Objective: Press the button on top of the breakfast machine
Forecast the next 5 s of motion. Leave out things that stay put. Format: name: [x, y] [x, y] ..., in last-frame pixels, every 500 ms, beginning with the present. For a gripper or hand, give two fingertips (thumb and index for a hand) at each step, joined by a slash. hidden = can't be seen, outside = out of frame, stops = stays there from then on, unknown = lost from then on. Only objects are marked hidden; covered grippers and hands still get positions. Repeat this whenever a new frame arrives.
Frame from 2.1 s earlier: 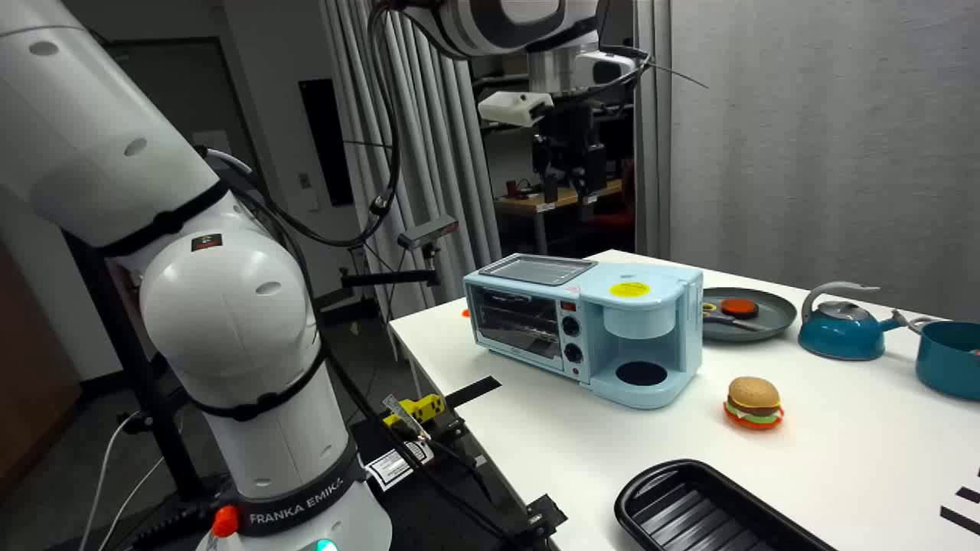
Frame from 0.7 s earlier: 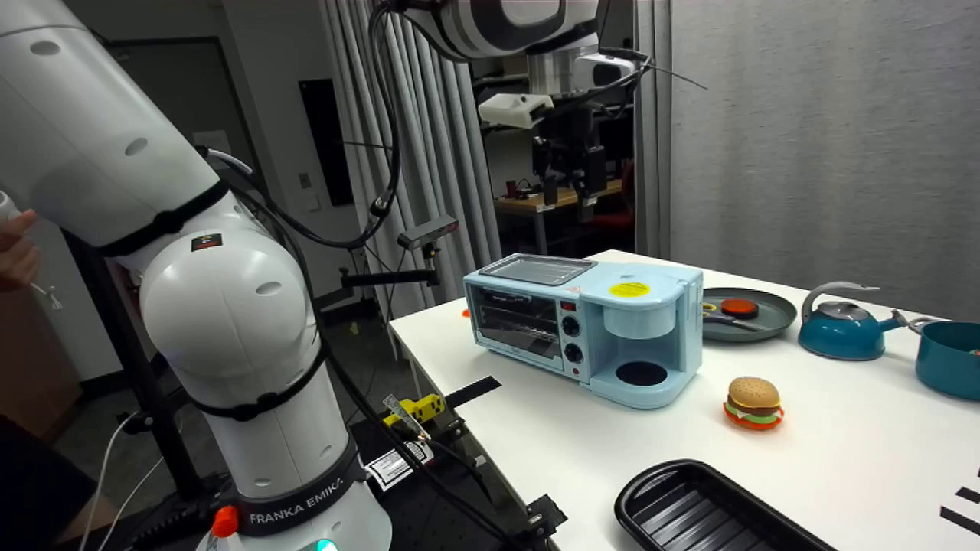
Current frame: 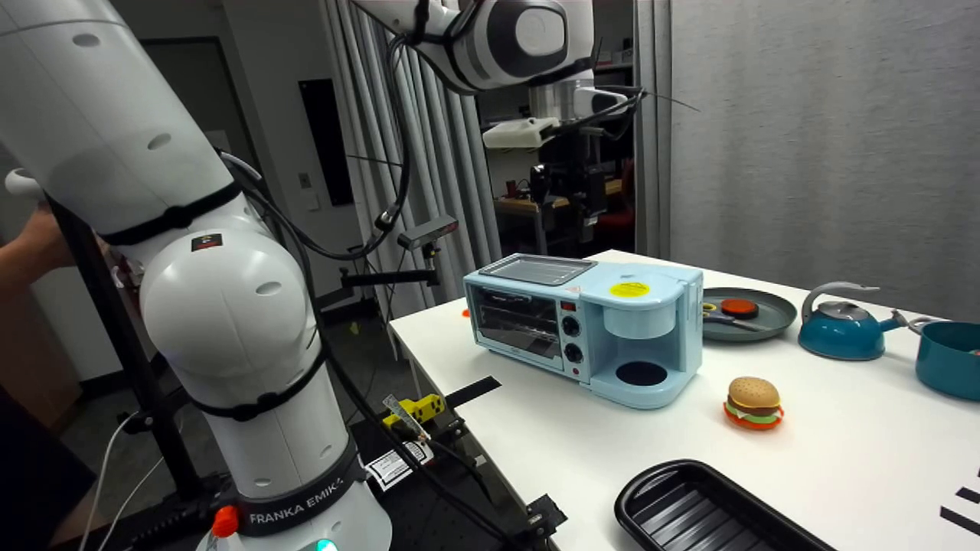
hand on the left: outside outside [21, 249]/[37, 260] [24, 249]/[41, 262] [29, 253]/[47, 266] [32, 255]/[49, 268] [37, 256]/[55, 266] [45, 254]/[67, 265] stops
hand on the right: [46, 204]/[73, 210] [92, 201]/[121, 210] [119, 206]/[145, 215] [118, 215]/[150, 223] [121, 228]/[153, 236] [128, 237]/[156, 244] [135, 240]/[161, 248] [143, 239]/[168, 248] [150, 230]/[173, 241] [149, 223]/[173, 234] [147, 216]/[172, 228]
gripper: [587, 239]/[552, 229] [610, 238]/[571, 234] [629, 236]/[589, 234] [636, 240]/[608, 238] [629, 243]/[624, 243] [625, 252]/[625, 251] [624, 261]/[624, 261] [622, 272]/[621, 272] stops

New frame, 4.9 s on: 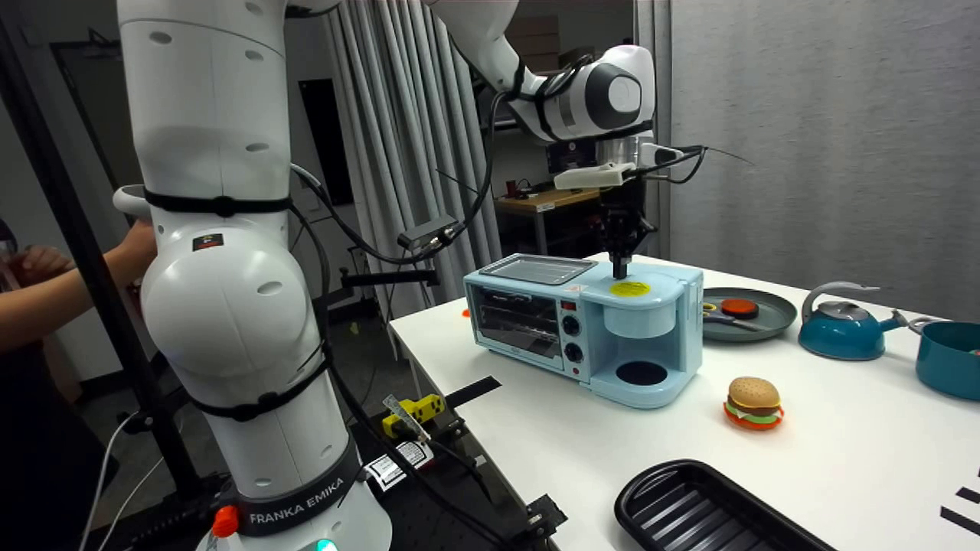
light blue filter basket: [639, 317] [639, 317] [639, 317] [639, 317] [639, 317] [642, 318] [659, 326] [660, 329] [655, 331] stops
hand on the left: [52, 253]/[72, 263] [52, 251]/[71, 262] [54, 253]/[73, 266] [55, 256]/[75, 270] [57, 258]/[77, 272] [59, 262]/[80, 277] [64, 270]/[84, 285] [64, 267]/[82, 282] outside outside outside
hand on the right: [147, 217]/[171, 230] [148, 214]/[173, 226] [141, 227]/[167, 237] [142, 240]/[167, 251] [136, 262]/[162, 272] [137, 304]/[163, 314] [143, 326]/[168, 337] [127, 308]/[153, 317] [81, 267]/[106, 275] [36, 234]/[60, 241] [20, 247]/[45, 260]
gripper: [622, 276]/[622, 276] [627, 263]/[627, 263] [633, 257]/[633, 256] [632, 264]/[632, 264] [631, 272]/[630, 272] [631, 273]/[631, 273] [633, 278]/[633, 278] [632, 279]/[632, 278] [626, 283]/[626, 282] [594, 288]/[594, 288] [575, 264]/[575, 264]

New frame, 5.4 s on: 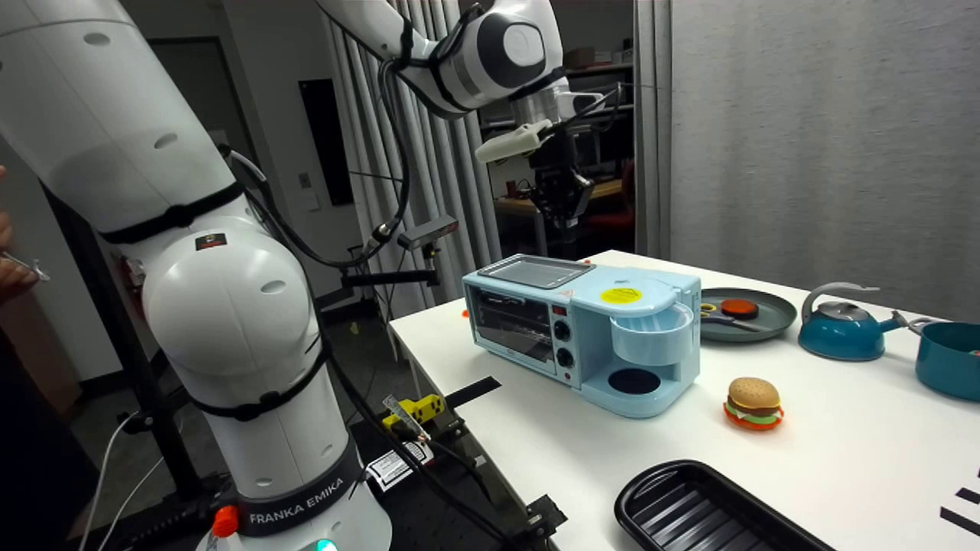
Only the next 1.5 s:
gripper: [572, 239]/[571, 239] [581, 223]/[557, 224] [586, 207]/[547, 211] [583, 203]/[544, 208]

